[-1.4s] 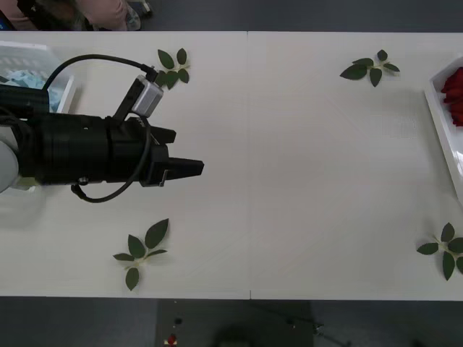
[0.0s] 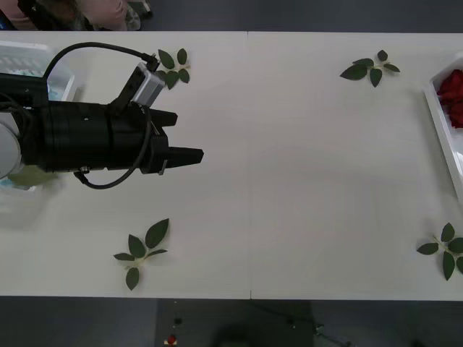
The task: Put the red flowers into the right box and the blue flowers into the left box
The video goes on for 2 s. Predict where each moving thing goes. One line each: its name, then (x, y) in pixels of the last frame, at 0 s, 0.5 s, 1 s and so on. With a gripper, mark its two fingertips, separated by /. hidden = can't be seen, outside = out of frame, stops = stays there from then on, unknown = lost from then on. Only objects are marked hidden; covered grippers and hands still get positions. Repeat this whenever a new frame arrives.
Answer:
robot's right gripper: outside (407, 126)/(406, 115) (355, 156)/(347, 137) (327, 142)/(323, 116) (334, 140)/(329, 110)

